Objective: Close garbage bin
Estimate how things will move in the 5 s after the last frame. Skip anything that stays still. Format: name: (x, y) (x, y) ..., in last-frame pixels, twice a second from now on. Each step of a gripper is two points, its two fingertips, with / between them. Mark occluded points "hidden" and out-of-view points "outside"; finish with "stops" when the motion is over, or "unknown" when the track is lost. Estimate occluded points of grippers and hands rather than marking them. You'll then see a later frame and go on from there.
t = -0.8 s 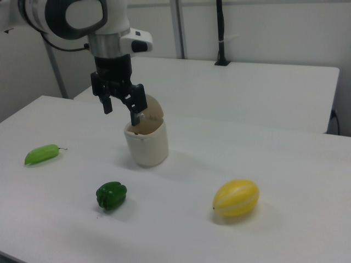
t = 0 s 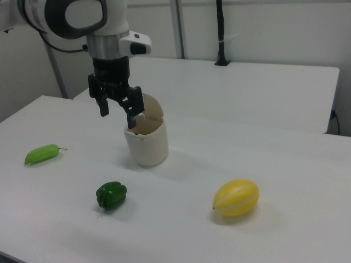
gripper: (132, 127)/(107, 116) (130, 127)/(105, 116) (130, 128)/(105, 117) (130, 128)/(105, 116) (136, 122)/(111, 112) (135, 121)/(125, 117) (147, 113)/(146, 113) (155, 85)/(155, 85) (143, 75)/(143, 75) (144, 81)/(144, 81) (147, 87)/(147, 87)

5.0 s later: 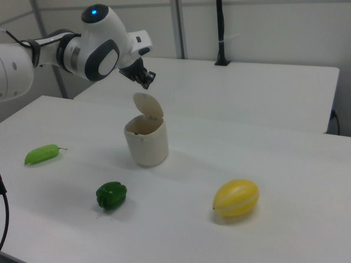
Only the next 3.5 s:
cream garbage bin lid: (149, 106) (147, 111) (146, 116) (145, 121) (145, 124) stops
gripper: (147, 87)/(147, 87) (146, 101)/(146, 101) (141, 113)/(140, 113) (141, 123)/(140, 122) (141, 128)/(141, 128) (138, 127)/(138, 127) (125, 119)/(116, 116) (121, 118)/(99, 113)

